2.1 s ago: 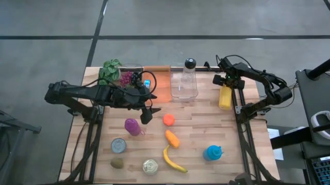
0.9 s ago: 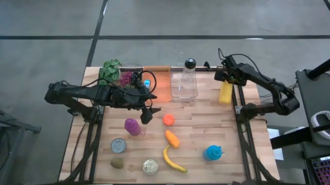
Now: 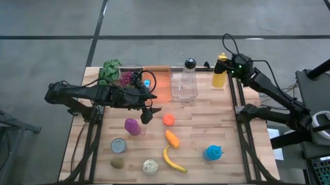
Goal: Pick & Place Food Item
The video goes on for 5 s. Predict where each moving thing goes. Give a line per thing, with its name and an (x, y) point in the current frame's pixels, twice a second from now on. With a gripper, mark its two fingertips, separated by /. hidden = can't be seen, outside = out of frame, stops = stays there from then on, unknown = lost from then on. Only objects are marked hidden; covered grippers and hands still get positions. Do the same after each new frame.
yellow squeeze bottle: (220, 71) (210, 66) (199, 67) (191, 79) (186, 90) (184, 97) stops
robot's left gripper: (157, 97)/(161, 109) (157, 96)/(161, 108) (157, 95)/(161, 107) (157, 94)/(162, 105) (163, 82)/(168, 95) (174, 83)/(178, 97) (177, 86)/(179, 99) (177, 85)/(180, 97) (177, 89)/(179, 93) stops
robot's right gripper: (218, 61)/(223, 61) (208, 57)/(213, 54) (198, 62)/(201, 57) (190, 72)/(193, 67) (188, 87)/(187, 81) (183, 94)/(182, 88) stops

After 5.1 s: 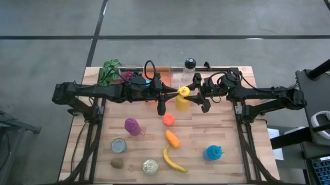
robot's left gripper: (178, 91)/(179, 94) (180, 91)/(181, 94) (180, 93)/(180, 93) (180, 93)/(180, 94) (178, 91)/(180, 97) (176, 87)/(177, 96) (181, 87)/(183, 96) (185, 89)/(187, 98) (187, 91)/(188, 96) (187, 93)/(187, 95) (187, 94)/(187, 96)

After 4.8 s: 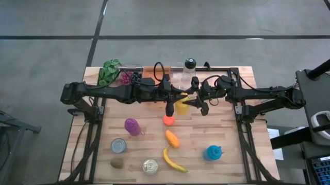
yellow squeeze bottle: (182, 103) (182, 105) (182, 105) (179, 96) (176, 80) (175, 72) (176, 69) (175, 67) (176, 69) (176, 72) (176, 73)
robot's left gripper: (187, 94)/(187, 96) (187, 95)/(187, 97) (187, 94)/(187, 96) (183, 87)/(183, 89) (176, 65)/(177, 66) (176, 57)/(177, 58) (179, 58)/(180, 59) (177, 56)/(179, 57) (178, 57)/(179, 59) (179, 61)/(180, 62) (178, 62)/(180, 64)
robot's right gripper: (183, 101)/(180, 94) (183, 102)/(180, 93) (184, 103)/(181, 91) (194, 101)/(190, 86) (196, 100)/(193, 85) (196, 96)/(194, 81) (195, 93)/(194, 78) stops

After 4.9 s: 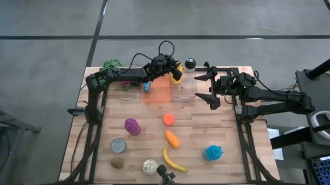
robot's left gripper: (178, 62)/(180, 63) (177, 61)/(181, 65) (176, 59)/(181, 63) (172, 53)/(177, 59) (169, 64)/(173, 73) (168, 88)/(171, 99) (161, 109)/(164, 118) (143, 126)/(147, 132) (119, 138)/(124, 144) (115, 137)/(120, 143) (122, 131)/(127, 136)
robot's right gripper: (195, 93)/(194, 78) (195, 93)/(194, 78) (195, 93)/(194, 78) (195, 93)/(194, 79) (194, 94)/(193, 80) (192, 97)/(192, 83) stops

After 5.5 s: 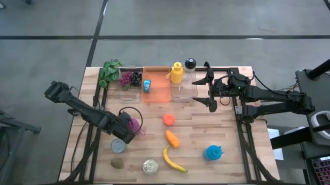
purple squeeze bottle: (133, 126) (136, 122) (141, 118) (143, 116) (149, 112) (152, 110) (152, 110) (154, 108) (156, 108) (159, 107) (163, 106)
robot's left gripper: (123, 126)/(128, 132) (130, 124)/(135, 129) (134, 119)/(139, 125) (136, 115)/(140, 121) (142, 112)/(145, 118) (145, 109)/(148, 115) (143, 108)/(146, 114) (146, 106)/(149, 111) (148, 107)/(151, 112) (152, 107)/(155, 112) (157, 108)/(159, 113)

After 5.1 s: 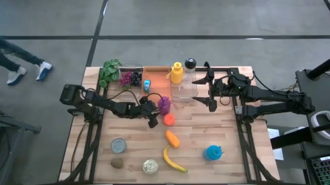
blue-grey tin can: (119, 145) (119, 145) (119, 145) (119, 145) (119, 145) (119, 145) (120, 146) (121, 145) (125, 140) (129, 136) (132, 132)
robot's left gripper: (158, 109)/(160, 114) (160, 110)/(162, 115) (151, 110)/(153, 115) (140, 133)/(142, 135) (125, 145)/(128, 146) (120, 142)/(124, 143) (119, 143)/(122, 144) (120, 141)/(123, 142) (124, 139)/(127, 140) (129, 134)/(132, 135) (133, 127)/(136, 128)

